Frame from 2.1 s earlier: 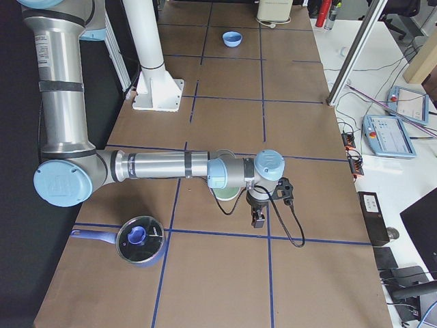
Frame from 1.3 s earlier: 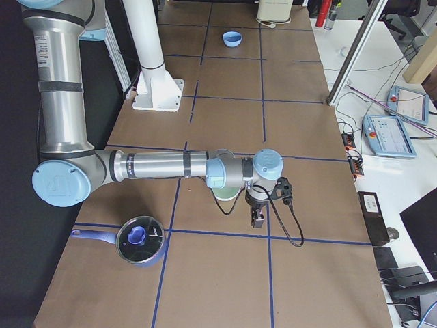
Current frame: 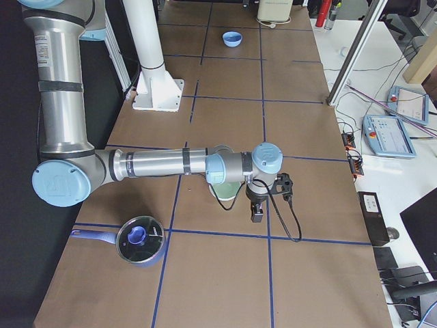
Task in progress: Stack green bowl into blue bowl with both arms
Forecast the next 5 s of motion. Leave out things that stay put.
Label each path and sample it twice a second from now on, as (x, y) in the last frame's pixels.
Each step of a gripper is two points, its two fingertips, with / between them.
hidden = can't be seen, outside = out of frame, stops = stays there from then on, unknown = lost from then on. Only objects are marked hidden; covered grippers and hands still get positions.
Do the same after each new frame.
blue bowl: (232, 39) (232, 39) (232, 39) (234, 41) (234, 48) (232, 67) (230, 85) (229, 92) stops
left gripper: outside outside (231, 38)/(232, 35) (233, 39)/(233, 37) (234, 46)/(234, 44) (231, 64)/(231, 62) (229, 82)/(229, 80) (228, 88)/(228, 85) (228, 86)/(228, 83) (232, 78)/(231, 74) (232, 76)/(231, 73)
right gripper: (257, 222)/(256, 217) (256, 220)/(255, 215) (256, 218)/(255, 212) (255, 217)/(254, 211) (255, 217)/(254, 211) (254, 216)/(254, 211) (253, 216)/(253, 211) (254, 215)/(254, 209) (253, 215)/(252, 209) (244, 218)/(243, 211) (238, 215)/(237, 209)

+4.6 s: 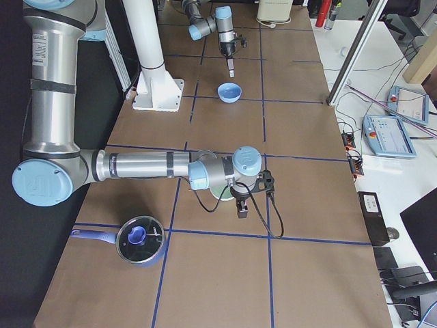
green bowl: (225, 187) (225, 187) (225, 187) hidden hidden hidden hidden (231, 87) (231, 90) stops
left gripper: (232, 77)/(231, 73) (232, 76)/(231, 73) (232, 75)/(231, 72) (234, 66)/(233, 63) (237, 53)/(236, 50) (239, 42)/(238, 39) (240, 40)/(240, 37) stops
right gripper: (242, 218)/(242, 212) (237, 215)/(236, 209) (231, 212)/(231, 205) (235, 185)/(234, 179) (242, 147)/(241, 143) (248, 114)/(246, 111) (243, 105)/(242, 102) (238, 95)/(237, 93) (236, 94)/(235, 92) (237, 98)/(235, 95) (241, 116)/(240, 112)

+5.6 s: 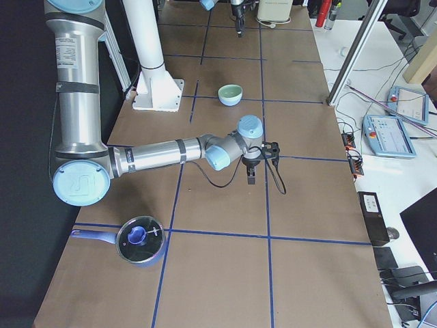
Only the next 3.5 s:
left gripper: (240, 37)/(240, 34) (241, 23)/(241, 20) outside outside outside outside outside outside
right gripper: (251, 184)/(251, 179) (257, 222)/(256, 216) (257, 231)/(256, 225) (256, 235)/(255, 229) (256, 237)/(254, 231) (256, 238)/(255, 231) (258, 235)/(256, 229) (259, 233)/(258, 227)

